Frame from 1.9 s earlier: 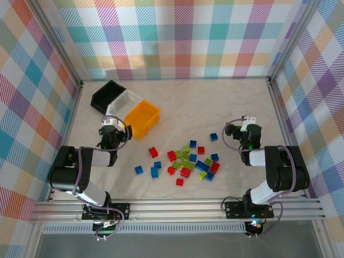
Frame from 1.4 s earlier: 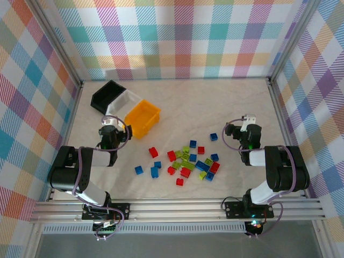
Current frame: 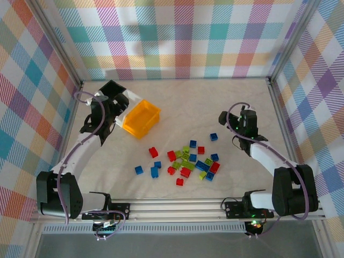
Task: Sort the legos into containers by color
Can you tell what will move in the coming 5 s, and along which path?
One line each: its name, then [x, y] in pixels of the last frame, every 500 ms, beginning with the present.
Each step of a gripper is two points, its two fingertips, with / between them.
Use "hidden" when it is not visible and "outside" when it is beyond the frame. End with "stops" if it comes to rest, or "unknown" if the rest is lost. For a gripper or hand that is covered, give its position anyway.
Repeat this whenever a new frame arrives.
black bin: [108, 98] [108, 98] [110, 100] [118, 107] [124, 113] [128, 114] [138, 115] [147, 117] [152, 118] stops
white bin: [124, 108] [124, 108] [127, 109] [138, 113] [147, 116] [151, 116] [161, 116] [171, 116] [176, 117] stops
yellow bin: [142, 119] [142, 119] [146, 120] [159, 120] [170, 118] [174, 118] [185, 117] [196, 116] [200, 116] [199, 119] [199, 119]
robot's left gripper: [109, 111]/[122, 98] [135, 114]/[152, 108] [146, 123]/[160, 120] [178, 116]/[191, 114] [158, 107]/[177, 102] [125, 121]/[145, 115] [122, 119]/[142, 113] [121, 119]/[142, 113] [121, 120]/[142, 115] [121, 121]/[141, 115] [122, 124]/[142, 118]
robot's right gripper: [224, 115]/[240, 122] [214, 119]/[229, 125] [213, 121]/[229, 127] [213, 122]/[228, 128] [191, 118]/[204, 122] [178, 115]/[186, 116] [189, 118]/[190, 118] [205, 114]/[207, 114] [209, 114]/[211, 114] [204, 115]/[213, 116] [209, 125]/[220, 128]

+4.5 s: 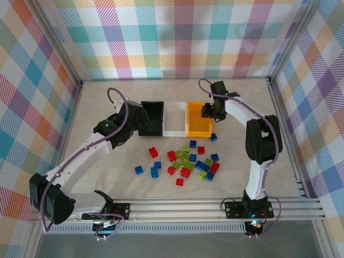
blue lego brick: [213, 137] [213, 137] [213, 137] [212, 137] hidden hidden [198, 121] [200, 122] hidden hidden [202, 123]
robot's left gripper: [121, 121]/[141, 115] [122, 124]/[142, 118] [123, 128]/[143, 122] [123, 128]/[143, 122] [123, 129]/[142, 122] [123, 129]/[141, 121] [126, 135]/[141, 126] [137, 129]/[150, 120] [135, 125]/[149, 116] [127, 150]/[140, 143] [130, 174]/[142, 171]
robot's right gripper: [204, 115]/[213, 116] [209, 125]/[220, 127] [209, 139]/[220, 141] [208, 135]/[218, 136] [209, 138]/[217, 139] [209, 137]/[214, 137] [197, 116]/[202, 116] [194, 113]/[205, 114] [197, 116]/[209, 117] [198, 128]/[209, 129] [198, 128]/[209, 129]

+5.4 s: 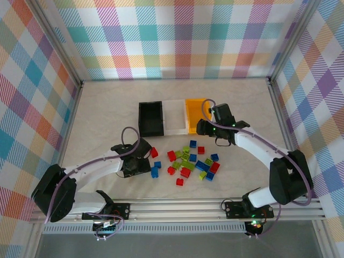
blue lego brick: hidden [139, 170] hidden hidden hidden hidden [191, 111] stops
red lego brick: [153, 152] [153, 152] [153, 152] [153, 152] [153, 152] [154, 153] [154, 153] [153, 147] [151, 135] [152, 120] [155, 121]
robot's left gripper: [132, 172]/[146, 169] [136, 170]/[143, 169] [149, 147]/[155, 146] [189, 111]/[194, 110] [191, 109]/[203, 107] [152, 143]/[164, 141] [147, 151]/[159, 149] [150, 152]/[158, 151] [146, 128]/[152, 126] [146, 119]/[154, 117] [143, 115]/[159, 110]
robot's right gripper: [199, 128]/[210, 129] [200, 128]/[211, 129] [208, 127]/[219, 129] [210, 129]/[221, 132] [210, 128]/[222, 131] [208, 129]/[219, 132] [206, 131]/[218, 133] [206, 131]/[218, 133] stops

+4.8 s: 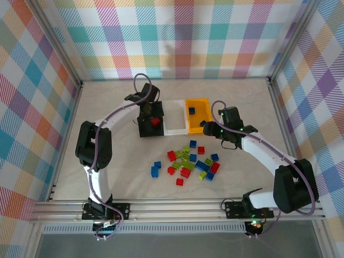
tall blue lego brick: [154, 172] [154, 172] [154, 172] hidden hidden hidden hidden [199, 115] stops
robot's left gripper: [144, 117]/[158, 113] [140, 126]/[158, 120] [149, 163]/[165, 163] [147, 175]/[158, 176] [150, 172]/[159, 173] [159, 158]/[165, 159] [187, 112]/[193, 112] [192, 107]/[207, 107] [165, 119]/[184, 117] [139, 139]/[158, 137] [136, 140]/[156, 138]
robot's right gripper: [206, 129]/[217, 131] [197, 134]/[209, 135] [195, 138]/[207, 139] [197, 138]/[209, 138] [198, 138]/[210, 138] [200, 137]/[213, 137] [202, 138]/[215, 139] [203, 139]/[216, 140] [200, 147]/[211, 147] [195, 147]/[205, 147] [194, 151]/[203, 150]

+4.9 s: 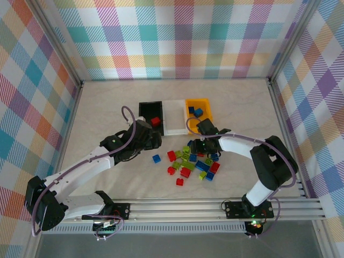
red lego brick: [200, 153] [200, 153] [175, 137] [150, 121] stops
red lego brick: [171, 156] [171, 156] [171, 156] [171, 156] [171, 156] [171, 156] [170, 156] [168, 156] [165, 152] hidden [153, 113]
robot's left gripper: [136, 140]/[156, 137] [134, 142]/[154, 140] [128, 150]/[148, 147] [128, 154]/[148, 151] [141, 151]/[159, 150] [162, 153]/[176, 155] [164, 153]/[173, 154] [163, 154]/[171, 155] [164, 152]/[169, 153] [146, 115]/[151, 114] [146, 111]/[159, 108]
robot's right gripper: [194, 150]/[203, 150] [195, 149]/[201, 149] [169, 118]/[175, 117] [145, 111]/[154, 110] [165, 116]/[175, 115] [195, 131]/[206, 131] [200, 130]/[211, 131] [200, 129]/[211, 130] [200, 129]/[211, 130] [199, 129]/[210, 130] [194, 136]/[205, 137]

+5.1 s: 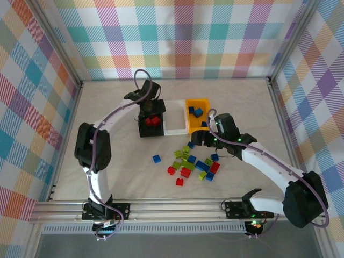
red lego brick: [180, 182] [180, 182] hidden hidden hidden hidden hidden [155, 118] [155, 118] [155, 118] hidden
robot's left gripper: [145, 112]/[160, 108] [137, 130]/[155, 125] [131, 141]/[150, 135] [131, 141]/[149, 135] [129, 140]/[148, 135] [124, 145]/[143, 139] [128, 149]/[147, 145] [147, 154]/[162, 153] [152, 158]/[164, 157] [154, 159]/[160, 158] [186, 110]/[192, 109]
robot's right gripper: [192, 138]/[203, 138] [178, 177]/[187, 171] [174, 184]/[181, 176] [175, 185]/[180, 179] [175, 179]/[178, 176] [156, 126]/[159, 125] [148, 113]/[157, 111] [172, 117]/[183, 116] [187, 130]/[199, 129] [191, 130]/[203, 129] [198, 133]/[211, 133]

